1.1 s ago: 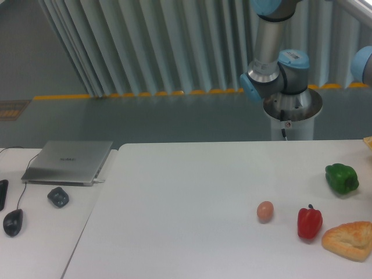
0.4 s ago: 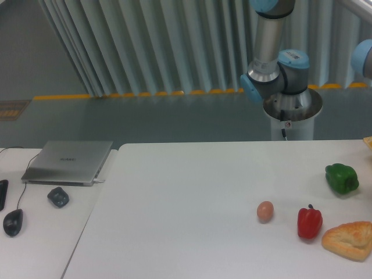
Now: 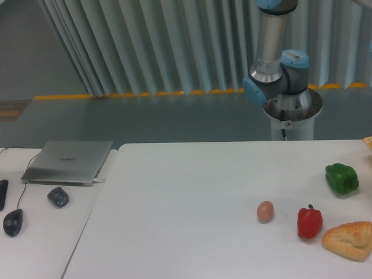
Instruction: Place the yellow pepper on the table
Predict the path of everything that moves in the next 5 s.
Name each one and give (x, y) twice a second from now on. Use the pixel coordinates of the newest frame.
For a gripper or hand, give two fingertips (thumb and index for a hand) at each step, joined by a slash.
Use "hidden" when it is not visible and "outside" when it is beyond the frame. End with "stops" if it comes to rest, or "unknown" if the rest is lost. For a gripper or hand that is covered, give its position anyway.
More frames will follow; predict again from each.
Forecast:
human hand: outside outside outside outside (20, 274)/(33, 260) (22, 272)/(38, 259) (22, 273)/(38, 259) (0, 274)/(3, 262) (0, 274)/(2, 260) (3, 273)/(7, 259) (10, 271)/(18, 261)

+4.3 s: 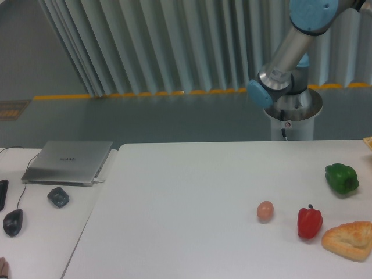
yellow bell pepper: hidden hidden hidden (359, 177) (345, 189) (340, 200) (338, 206) stops
human hand: (0, 273)/(2, 259) (7, 272)/(13, 260) (14, 270)/(24, 262) (9, 271)/(19, 263) (0, 274)/(5, 263) (0, 275)/(3, 264) (0, 276)/(2, 265) (0, 277)/(1, 265) (0, 275)/(5, 265) (1, 273)/(9, 265) (1, 272)/(12, 265)
gripper: outside outside outside (363, 185)/(339, 178) (353, 194)/(330, 185) (349, 202)/(322, 190) (354, 201)/(323, 188) (360, 194)/(329, 181) outside/(350, 158) outside outside/(371, 146)

